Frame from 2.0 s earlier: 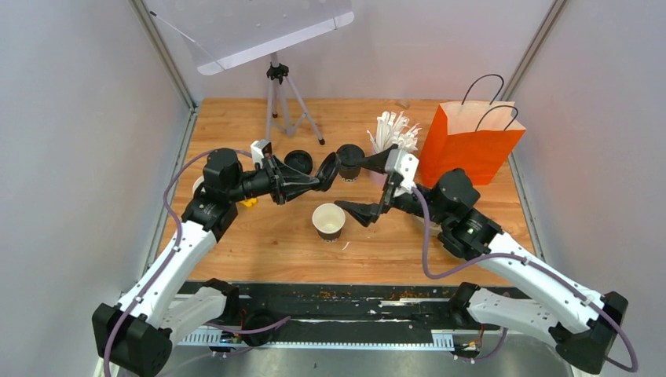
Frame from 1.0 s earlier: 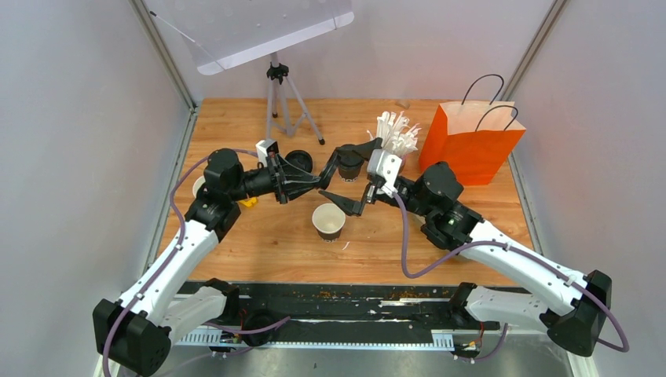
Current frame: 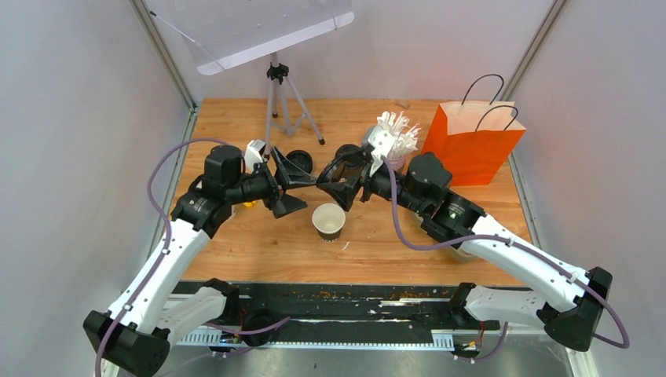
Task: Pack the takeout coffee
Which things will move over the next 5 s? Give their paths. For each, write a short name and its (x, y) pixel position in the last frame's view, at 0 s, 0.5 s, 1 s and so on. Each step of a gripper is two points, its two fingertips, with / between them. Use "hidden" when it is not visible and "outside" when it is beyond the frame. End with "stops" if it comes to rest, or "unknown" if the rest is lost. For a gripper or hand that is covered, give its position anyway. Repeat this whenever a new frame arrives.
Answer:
black coffee cup lid: (332, 172) (334, 196) (332, 210) (329, 216) stops
robot's left gripper: (307, 202)/(317, 181) (236, 206)/(265, 196) (199, 206)/(231, 197) (191, 206)/(224, 198) (187, 206)/(222, 200) (184, 206)/(219, 201) (186, 206)/(221, 201) (192, 206)/(227, 201) (253, 214)/(277, 211) (285, 218)/(303, 212) (300, 222)/(314, 214)
robot's right gripper: (320, 184)/(340, 156) (321, 195)/(348, 183) (316, 211)/(343, 199) (316, 215)/(342, 203) (314, 215)/(341, 203) (315, 216)/(342, 204) (315, 217)/(342, 205) (315, 214)/(344, 202) (337, 201)/(343, 200) (335, 199)/(337, 199) (334, 209)/(336, 209)

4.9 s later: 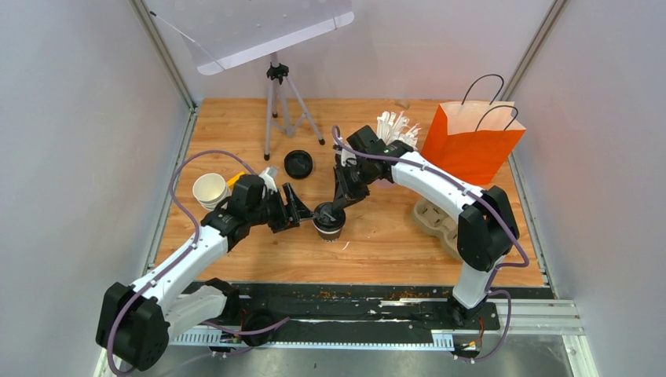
robot's left gripper: (299, 222)/(314, 215) (307, 223)/(317, 217) (310, 221)/(316, 217) stops
robot's right gripper: (333, 208)/(336, 208) (333, 212)/(335, 211) (333, 212)/(335, 212) (333, 213)/(335, 213) (333, 213)/(336, 213) (328, 201)/(340, 200) (340, 213)/(350, 213) (342, 219)/(347, 218) (343, 221)/(347, 221) (342, 222)/(345, 222) (339, 214)/(349, 212)

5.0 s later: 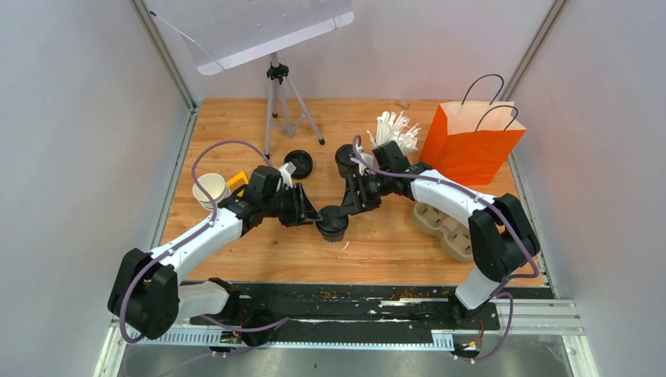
robot's right gripper: (339, 214)/(349, 212) (337, 217)/(352, 216) (341, 223)/(351, 223) (341, 224)/(350, 224) (342, 225)/(348, 225) (341, 225)/(344, 225) (340, 226)/(343, 225) (340, 224)/(344, 223) (340, 225)/(351, 224) (337, 231)/(344, 230) (335, 232)/(344, 232)

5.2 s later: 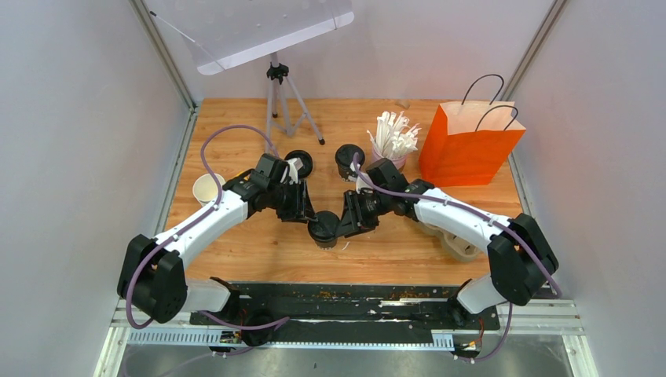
robot's left gripper: (308, 221)/(317, 219) (308, 221)/(317, 219) (309, 222)/(317, 221) (310, 222)/(318, 221) (310, 216)/(325, 212) (288, 194)/(309, 192) (259, 200)/(289, 197) (280, 221)/(297, 219) (292, 221)/(302, 218) (298, 222)/(305, 220) (299, 222)/(305, 220)
robot's right gripper: (336, 235)/(343, 235) (334, 236)/(339, 236) (334, 238)/(338, 238) (347, 250)/(352, 251) (336, 217)/(352, 216) (317, 215)/(342, 206) (314, 212)/(336, 202) (317, 216)/(335, 207) (323, 217)/(333, 212) stops

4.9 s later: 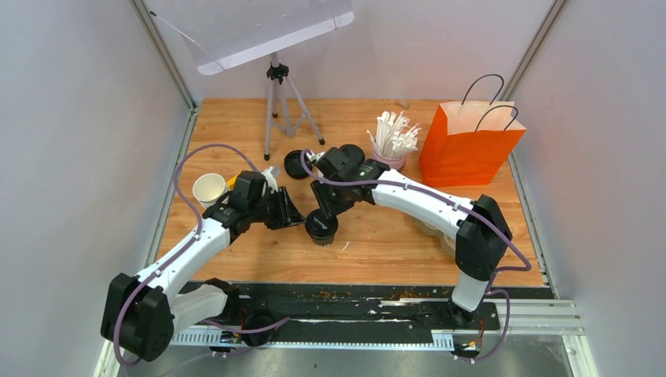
robot's left gripper: (299, 222)/(305, 220) (301, 223)/(304, 222) (301, 225)/(306, 223) (297, 226)/(308, 222) (304, 216)/(316, 213) (313, 219)/(321, 217) (315, 223)/(321, 222) (316, 223)/(322, 223) (317, 223)/(322, 223) (318, 225)/(323, 225) (316, 217)/(324, 216)
robot's right gripper: (323, 217)/(332, 212) (324, 217)/(332, 213) (322, 213)/(334, 208) (319, 210)/(334, 204) (338, 221)/(352, 217) (348, 222)/(360, 221) (349, 223)/(360, 222) (348, 224)/(359, 223) (348, 225)/(358, 225) (349, 227)/(358, 227) (346, 213)/(359, 211)

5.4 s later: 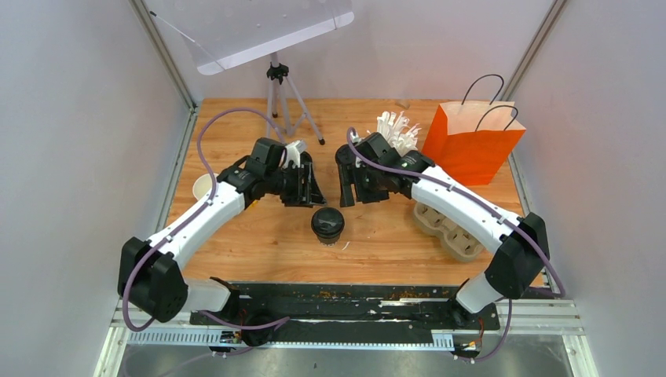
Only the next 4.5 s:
black coffee cup lid: (328, 221) (328, 221) (328, 221) (328, 221) (328, 221) (328, 218) (328, 195) (327, 177) stops
dark paper coffee cup: (328, 227) (328, 227) (328, 227) (328, 227) (328, 227) (328, 223) (328, 201) (327, 184) stops
robot's left gripper: (313, 205)/(326, 203) (278, 189)/(304, 189) (235, 190)/(266, 188) (236, 191)/(266, 188) (237, 191)/(268, 188) (236, 190)/(266, 187) (234, 193)/(264, 190) (236, 198)/(266, 194) (230, 200)/(260, 198) (234, 204)/(262, 199)
robot's right gripper: (342, 204)/(363, 200) (331, 202)/(360, 192) (312, 223)/(339, 207) (316, 231)/(342, 213) (319, 229)/(342, 213) (321, 225)/(342, 210) (319, 204)/(340, 190) (315, 184)/(340, 170) (311, 167)/(339, 151) (398, 100)/(436, 88)

